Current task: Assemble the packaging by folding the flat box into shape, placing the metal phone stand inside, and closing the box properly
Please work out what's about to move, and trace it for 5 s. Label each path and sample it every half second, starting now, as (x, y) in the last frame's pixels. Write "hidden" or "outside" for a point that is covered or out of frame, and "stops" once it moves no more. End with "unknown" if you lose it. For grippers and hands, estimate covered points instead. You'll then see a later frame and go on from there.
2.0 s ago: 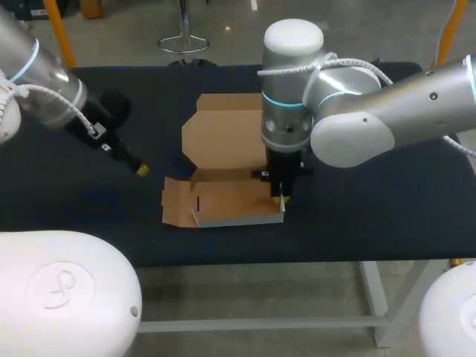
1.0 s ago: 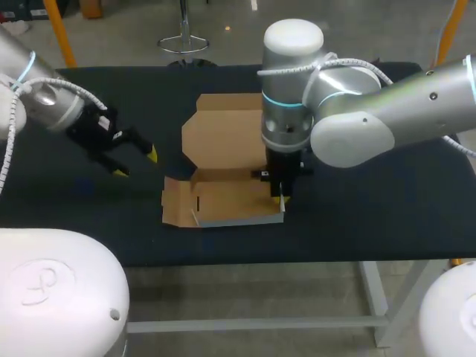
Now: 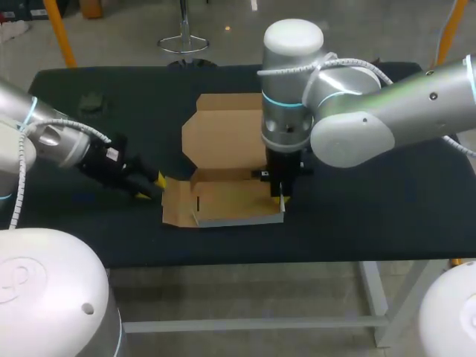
robot's left gripper: (153, 188) (162, 195) (167, 191) (177, 183) (186, 176) (186, 170) (158, 166) (137, 178) (138, 188) (148, 194) (158, 193)

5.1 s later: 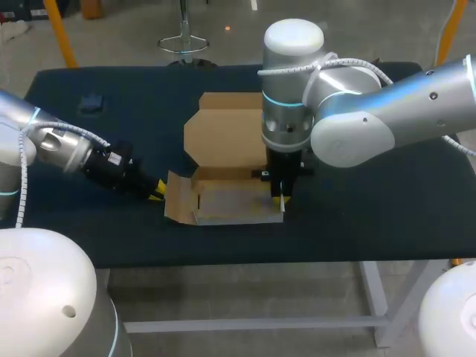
robot's left gripper: (160, 193) (169, 190) (177, 189) (182, 188) (185, 191) (188, 190) (192, 191) (195, 192) stops

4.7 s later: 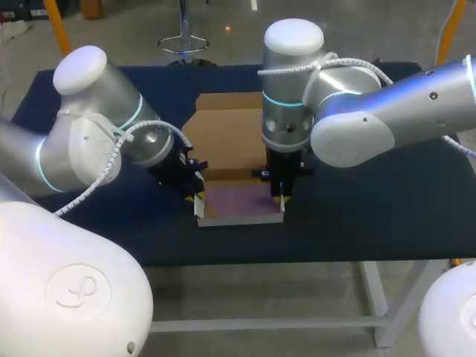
cardboard box: (237, 159) (237, 159) (237, 159) (236, 158) (235, 158) (234, 158) (235, 158) (232, 158) (229, 157) stops
robot's left gripper: (196, 194) (197, 195) (197, 195) (197, 195) (196, 195) (195, 194) (194, 194) (189, 193) stops
robot's right gripper: (284, 199) (284, 199) (284, 199) (281, 196) (282, 191) (298, 187) (315, 187) (319, 184) (346, 194) (351, 195) (354, 196)

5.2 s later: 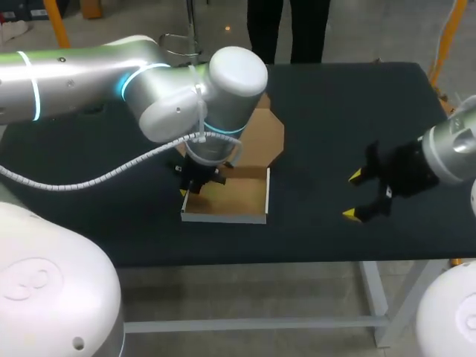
robot's left gripper: (187, 190) (189, 190) (191, 189) (186, 182) (164, 177) (129, 177) (109, 177) (96, 174) (91, 173) stops
robot's right gripper: (354, 196) (355, 198) (353, 199) (353, 198) (356, 196) (361, 196) (366, 199) (384, 195) (399, 187) (408, 184) (410, 185)

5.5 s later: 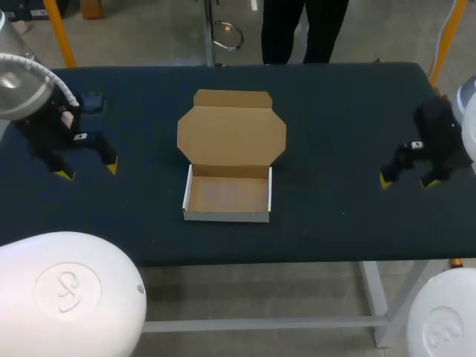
robot's left gripper: (89, 169) (88, 168) (86, 166) (86, 161) (86, 159) (91, 160) (92, 159) (93, 159) (102, 156) (99, 147) (93, 141)

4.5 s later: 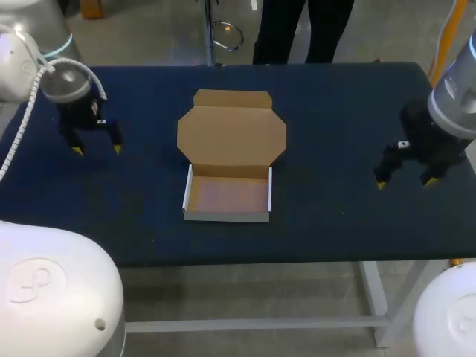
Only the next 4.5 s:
robot's left gripper: (99, 147) (93, 141) (90, 134) (89, 128) (88, 122) (89, 119) (90, 116) (91, 113) (90, 111) (90, 108)

